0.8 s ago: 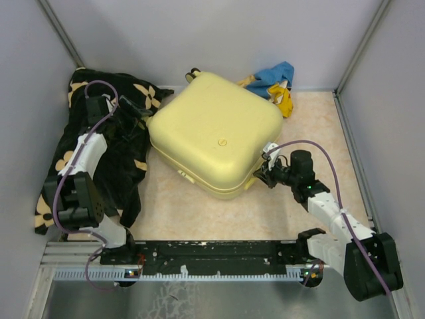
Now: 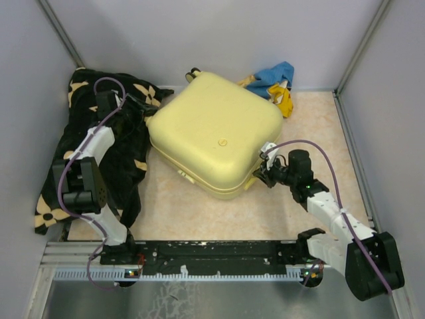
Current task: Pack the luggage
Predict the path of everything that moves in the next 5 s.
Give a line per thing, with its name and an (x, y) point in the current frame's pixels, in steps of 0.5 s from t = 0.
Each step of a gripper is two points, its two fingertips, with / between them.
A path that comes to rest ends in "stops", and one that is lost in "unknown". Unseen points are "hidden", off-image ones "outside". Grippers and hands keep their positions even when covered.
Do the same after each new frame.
pale yellow hard-shell suitcase: (215, 134) (215, 134) (215, 134) (216, 132) (216, 131) (210, 138) (204, 146) (208, 144) (212, 147) stops
robot's left gripper: (154, 118)/(158, 107) (149, 123)/(155, 113) (149, 123)/(156, 114) (152, 116)/(160, 109) (155, 110)/(163, 106) (156, 103)/(164, 101) (159, 100)/(168, 99) (163, 94)/(173, 94) (162, 90)/(176, 90) (110, 93)/(128, 95) (148, 134)/(159, 142)
robot's right gripper: (254, 172)/(254, 172) (262, 170)/(262, 170) (278, 153)/(278, 153) (289, 133)/(289, 133) (279, 121)/(279, 121) (271, 146)/(271, 145) (264, 152)/(264, 151) (267, 146)/(273, 138) (276, 147)/(292, 132) (276, 137)/(292, 125) (267, 148)/(280, 135)

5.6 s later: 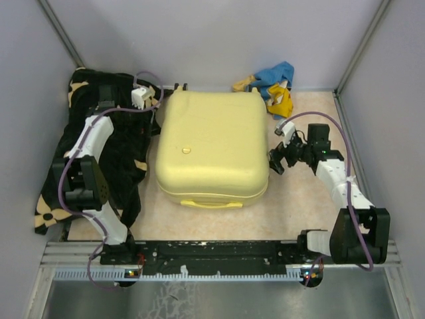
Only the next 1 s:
robot's left gripper: (150, 123)/(163, 131) (117, 101)/(135, 103) (112, 119)/(133, 120)
robot's right gripper: (267, 164)/(280, 148) (282, 121)/(302, 110) (286, 124)/(305, 122)

